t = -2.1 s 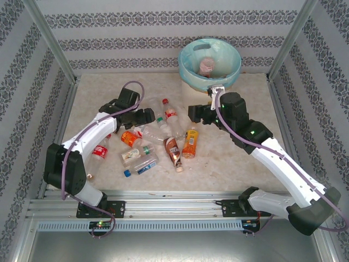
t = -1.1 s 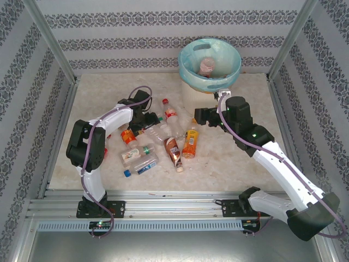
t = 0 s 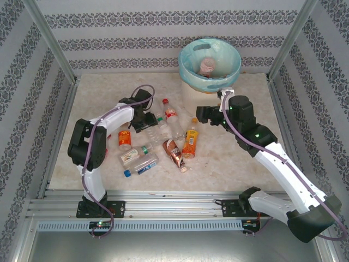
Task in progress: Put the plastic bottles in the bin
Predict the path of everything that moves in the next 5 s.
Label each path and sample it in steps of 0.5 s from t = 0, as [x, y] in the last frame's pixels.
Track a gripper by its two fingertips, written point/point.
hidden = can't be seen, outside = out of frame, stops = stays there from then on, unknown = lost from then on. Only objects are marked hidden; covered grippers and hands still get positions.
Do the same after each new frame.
clear bottle with white cap: [151, 129] [140, 98] [141, 102] [149, 107] [160, 102] [174, 80] [193, 61] [210, 53] [213, 51] [198, 54] [202, 70]
robot's left gripper: [144, 129]/[153, 125] [133, 95]/[144, 92] [136, 103]/[146, 109] [148, 111]/[156, 120] [149, 113]/[157, 123] [134, 106]/[153, 123] [125, 103]/[147, 115] stops
robot's right gripper: [199, 108]/[217, 106] [195, 107]/[213, 105] [175, 99]/[194, 91] [150, 97]/[160, 86] [143, 99]/[146, 95] [150, 79]/[155, 74] [196, 33]/[203, 31] [214, 29]/[220, 29] [216, 25]/[222, 25] [196, 28]/[202, 27] [199, 50]/[204, 49]

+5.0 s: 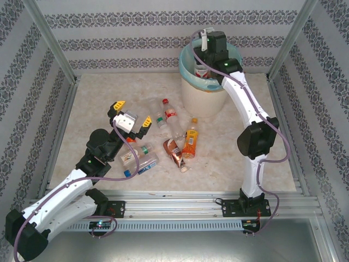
clear bottle with white cap: [202, 70] [201, 76] stops
orange juice bottle with orange cap: [191, 139] [191, 139] [191, 139] [191, 139] [191, 139] [191, 139] [191, 139] [192, 140] [193, 141] [196, 128] [191, 117]
robot's left gripper: [126, 103]/[148, 116] [127, 103]/[148, 116] [127, 103]/[148, 116] [127, 103]/[148, 116] [131, 97]/[151, 110] [157, 127]/[172, 132] [184, 137]/[199, 146] [184, 144]/[197, 152] [185, 149]/[197, 157] [187, 144]/[196, 151] [183, 128]/[190, 137]
robot's right gripper: [199, 50]/[204, 49] [197, 62]/[202, 61] [194, 65]/[204, 64] [193, 51]/[207, 50] [202, 66]/[218, 63] [213, 100]/[227, 99] [236, 102]/[254, 102] [240, 105]/[259, 105] [239, 104]/[258, 105] [240, 103]/[259, 104] [211, 99]/[224, 94]

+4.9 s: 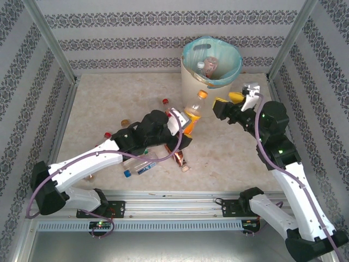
orange juice bottle with orange cap: [192, 116] [187, 123] [187, 125] [187, 121] [205, 65] [214, 63] [218, 67] [219, 71] stops
robot's left gripper: [183, 127]/[191, 136] [182, 129]/[188, 140] [183, 132]/[187, 144] [177, 125]/[187, 146] [163, 111]/[180, 131] [161, 116]/[178, 134] stops
robot's right gripper: [215, 98]/[229, 95] [194, 108]/[200, 100] [192, 109]/[196, 103] [192, 106]/[195, 102] [210, 51]/[217, 48] [213, 32]/[220, 30] [214, 45]/[220, 43] [218, 55]/[223, 54] [217, 58]/[222, 57] [215, 59]/[223, 58] [215, 34]/[231, 33]

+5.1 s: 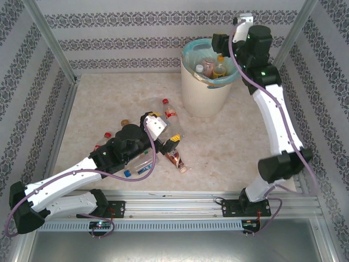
cola bottle with red cap: [173, 120] [173, 120] [173, 120] [173, 120] [173, 119] [175, 118] [173, 115] [163, 102] [163, 105] [171, 120] [175, 130]
robot's left gripper: [161, 117]/[178, 135] [157, 120]/[175, 132] [163, 127]/[179, 132] [168, 131]/[184, 133] [172, 132]/[187, 133] [173, 134]/[187, 135] [172, 135]/[183, 136] [165, 124]/[176, 126] [156, 118]/[166, 128] [164, 138]/[169, 152] [165, 143]/[168, 158]
robot's right gripper: [216, 35]/[232, 34] [209, 89]/[223, 87] [218, 99]/[232, 99] [225, 101]/[241, 100] [229, 105]/[245, 105] [229, 106]/[246, 106] [229, 107]/[245, 107] [229, 105]/[244, 105] [222, 102]/[236, 101] [203, 105]/[214, 98] [192, 102]/[202, 95]

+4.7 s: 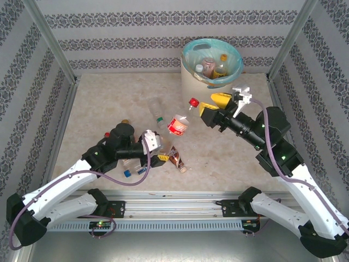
cola bottle with red cap: [176, 128] [174, 131] [173, 133] [173, 131] [186, 100] [208, 55] [213, 55] [215, 57] [217, 61] [220, 67] [222, 71]
robot's left gripper: [165, 143]/[168, 157] [165, 144]/[167, 159] [163, 144]/[166, 159] [163, 144]/[166, 159] [155, 131]/[165, 155] [146, 124]/[160, 145] [146, 123]/[160, 145] [146, 124]/[160, 145] [148, 124]/[162, 145] stops
robot's right gripper: [200, 104]/[211, 96] [187, 102]/[196, 96] [184, 103]/[194, 96] [177, 106]/[180, 102] [191, 81]/[196, 77] [215, 22]/[223, 20] [211, 28]/[218, 26] [213, 32]/[219, 30] [209, 31]/[216, 29] [218, 42]/[225, 40] [224, 45]/[231, 44]

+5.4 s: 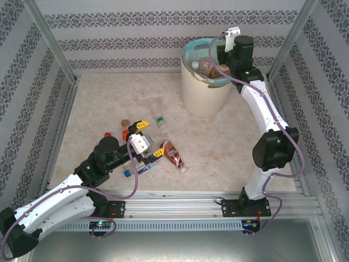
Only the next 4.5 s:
cola bottle with red cap: [221, 71] [217, 70] [214, 68] [211, 68] [208, 70] [208, 70] [208, 70] [209, 72] [210, 75] hidden
robot's left gripper: [150, 126]/[163, 147] [151, 126]/[163, 148] [150, 126]/[163, 147] [151, 126]/[164, 147] [151, 126]/[164, 147] [151, 126]/[164, 147] [151, 126]/[164, 147] [152, 127]/[165, 148] [152, 127]/[165, 148] [135, 112]/[154, 125]
robot's right gripper: [222, 46]/[228, 45] [216, 46]/[222, 45] [214, 47]/[221, 46] [209, 39]/[215, 38] [203, 50]/[209, 48] [207, 49]/[213, 47] [207, 44]/[213, 44] [206, 51]/[223, 50] [217, 37]/[231, 36] [184, 62]/[197, 58]

